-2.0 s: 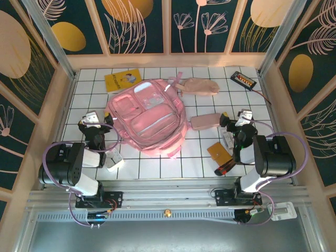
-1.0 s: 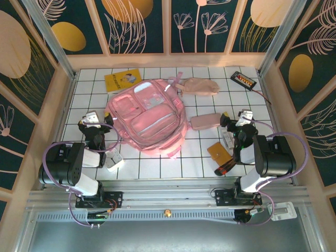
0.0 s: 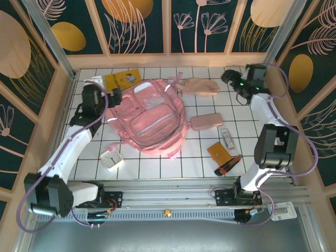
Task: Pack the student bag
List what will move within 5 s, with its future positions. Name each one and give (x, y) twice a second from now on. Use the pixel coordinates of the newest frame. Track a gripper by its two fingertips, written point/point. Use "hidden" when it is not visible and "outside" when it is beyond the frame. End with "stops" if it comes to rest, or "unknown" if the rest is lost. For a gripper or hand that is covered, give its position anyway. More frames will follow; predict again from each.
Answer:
robot's left gripper: (94, 93)/(115, 90) (142, 108)/(159, 116) (158, 120)/(171, 129) (157, 123)/(165, 130) (161, 124)/(161, 124) (155, 119)/(155, 119) (152, 114)/(152, 114) (144, 108)/(144, 108) (143, 104)/(143, 105) stops
robot's right gripper: (225, 76)/(237, 86) (194, 86)/(206, 95) (191, 93)/(203, 101) (186, 92)/(198, 100) (186, 93)/(197, 98) (178, 103)/(184, 98) (177, 101)/(182, 97) (185, 103)/(190, 99) (183, 113)/(185, 106) (183, 119)/(185, 112) (183, 119)/(184, 115)

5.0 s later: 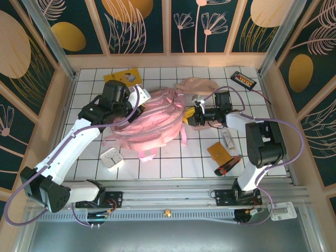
robot's left gripper: (142, 104)/(142, 105) (141, 105)/(141, 105) (140, 105)/(140, 105) (140, 105)/(140, 105) (139, 106)/(139, 106) (138, 107)/(138, 107) stops

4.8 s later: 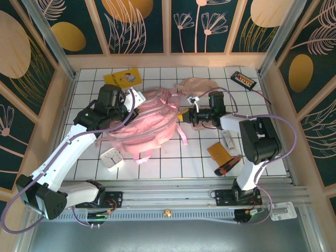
pink backpack: (141, 120) (140, 120) (145, 117) (150, 114) (154, 107) (159, 105) (161, 108) (163, 111) (164, 112) (163, 112) (161, 110)
beige fabric pouch: (200, 87) (200, 87) (199, 84) (198, 82) (199, 80) stops
robot's left gripper: (136, 106)/(136, 106) (137, 108)/(137, 108) (143, 109)/(143, 109) (155, 105)/(156, 105) (167, 99)/(167, 99) (172, 97)/(172, 97) (159, 105)/(166, 106) (171, 99)/(183, 102) (184, 110)/(194, 115) (182, 109)/(192, 115) (187, 113)/(187, 113)
robot's right gripper: (178, 116)/(178, 116) (179, 124)/(179, 124) (178, 130)/(178, 130) (175, 132)/(175, 132) (172, 128)/(172, 128) (162, 131)/(162, 131) (175, 136)/(175, 136) (182, 141)/(182, 141) (182, 141)/(182, 141) (181, 141)/(181, 141) (180, 136)/(180, 136)

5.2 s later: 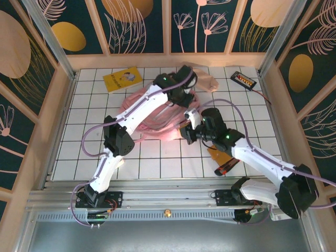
pink backpack: (160, 109) (158, 103) (162, 107) (162, 107) (163, 104) (166, 98) (170, 94) stops
robot's left gripper: (184, 102)/(184, 102) (175, 89)/(175, 89) (177, 87)/(177, 87) (179, 88)/(179, 88) (166, 79)/(181, 82) (158, 82)/(177, 84) (143, 120)/(159, 114) (157, 113)/(168, 108) (159, 116)/(167, 112) (160, 112)/(168, 108) (164, 106)/(171, 103)
robot's right gripper: (179, 130)/(179, 130) (160, 132)/(165, 129) (193, 100)/(203, 104) (182, 102)/(190, 106) (176, 99)/(176, 99) (176, 81)/(176, 82) (180, 77)/(180, 77) (171, 76)/(171, 76) (169, 78)/(169, 78) stops

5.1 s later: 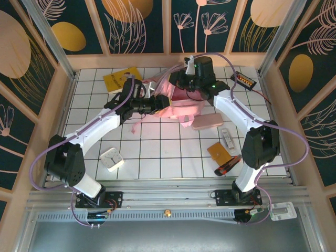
pink backpack: (169, 94) (169, 94) (169, 94) (167, 98) (162, 104) (163, 104) (162, 105) (162, 105) (161, 104) stops
yellow book: (123, 80) (123, 80) (123, 80) (123, 80) (123, 80) (123, 80) (123, 80) (123, 80) (122, 79) (115, 77) (109, 75)
robot's left gripper: (165, 106)/(171, 103) (168, 104)/(171, 103) (169, 105)/(169, 105) (144, 118)/(144, 118) (117, 120)/(126, 118) (108, 110)/(124, 103) (98, 94)/(108, 84) (101, 80)/(110, 73) (106, 90)/(112, 85) (107, 90)/(107, 90) (105, 79)/(105, 79)
robot's right gripper: (168, 79)/(169, 79) (168, 77)/(168, 77) (169, 78)/(169, 78) (176, 82)/(176, 82) (170, 79)/(170, 80) (174, 86)/(174, 86) (172, 89)/(172, 89) (171, 88)/(171, 88) (169, 89)/(169, 89) (169, 89)/(169, 90) (170, 87)/(170, 87)

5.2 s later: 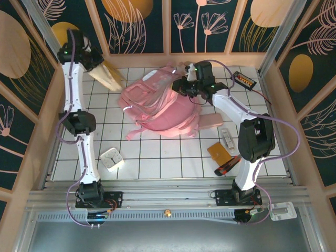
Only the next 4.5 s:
pink backpack: (160, 102) (158, 101) (157, 101) (156, 100) (154, 100) stops
yellow book: (106, 74) (98, 82) (90, 89) (86, 94) (87, 93) (87, 93) (87, 93) (87, 92) (87, 92) (97, 100)
robot's left gripper: (101, 61)/(101, 61) (112, 41)/(112, 41) (101, 72)/(116, 64) (86, 90)/(101, 80) (81, 122)/(93, 108) (92, 116)/(96, 102) (92, 106)/(94, 94) (92, 104)/(92, 100) (92, 103)/(92, 103) (88, 90)/(88, 89)
robot's right gripper: (171, 88)/(172, 88) (172, 91)/(173, 91) (171, 92)/(173, 94) (171, 98)/(174, 99) (171, 98)/(174, 99) (171, 102)/(173, 104) (171, 102)/(173, 104) (171, 102)/(174, 104) (172, 103)/(174, 105) (170, 98)/(173, 99)

